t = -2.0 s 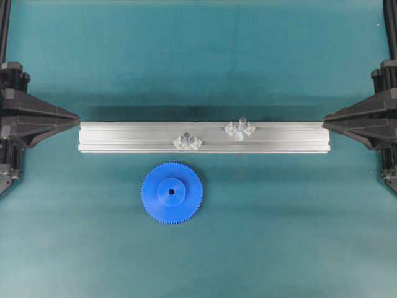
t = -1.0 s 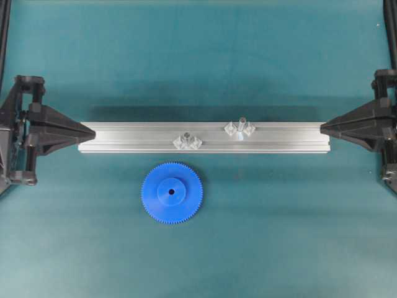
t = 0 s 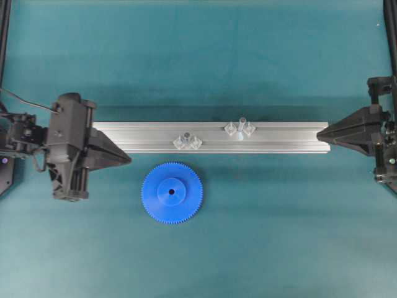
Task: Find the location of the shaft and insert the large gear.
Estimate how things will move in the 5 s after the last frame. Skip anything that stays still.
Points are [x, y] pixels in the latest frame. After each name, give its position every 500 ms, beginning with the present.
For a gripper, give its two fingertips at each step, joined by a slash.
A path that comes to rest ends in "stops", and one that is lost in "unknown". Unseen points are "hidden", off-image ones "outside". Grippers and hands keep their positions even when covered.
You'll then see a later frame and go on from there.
left gripper: [131, 159]/[131, 161] [145, 167]/[145, 170] [158, 174]/[158, 177] [166, 179]/[166, 183] [173, 183]/[172, 189] [175, 178]/[173, 196] [176, 172]/[172, 203] [177, 169]/[172, 208] [176, 170]/[172, 210] [175, 172]/[171, 211] [174, 174]/[171, 210]

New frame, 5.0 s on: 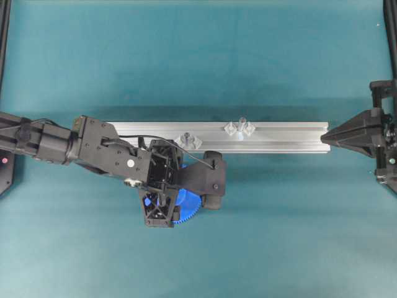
large blue gear: [172, 192] [171, 192] [171, 192] [178, 191] [185, 189] [193, 177] [204, 166] [218, 151] [231, 137] [241, 123] [244, 121]
left gripper: [174, 173]/[171, 210] [173, 178]/[170, 206] [173, 178]/[170, 206] [180, 176]/[177, 205] [187, 174]/[184, 203] [195, 163]/[191, 192] [205, 152]/[202, 181] [220, 136]/[217, 166] [231, 122]/[231, 151] [241, 108]/[242, 138] [244, 105]/[244, 135]
right gripper: [321, 137]/[321, 140] [321, 137]/[321, 140] [321, 137]/[321, 140] [321, 137]/[321, 140] [321, 137]/[321, 140] [321, 137]/[321, 140] [321, 134]/[321, 137] [323, 132]/[323, 136] [324, 131]/[324, 134] stops

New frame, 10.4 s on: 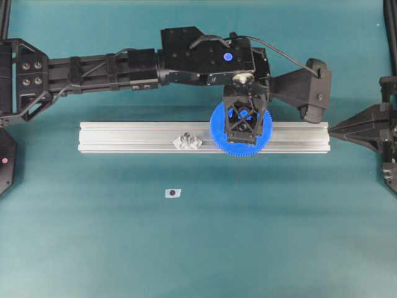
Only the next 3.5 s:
left gripper: [241, 107]/[242, 140] [242, 101]/[243, 140] [243, 97]/[244, 137] [244, 93]/[244, 135] [242, 92]/[243, 136] stops

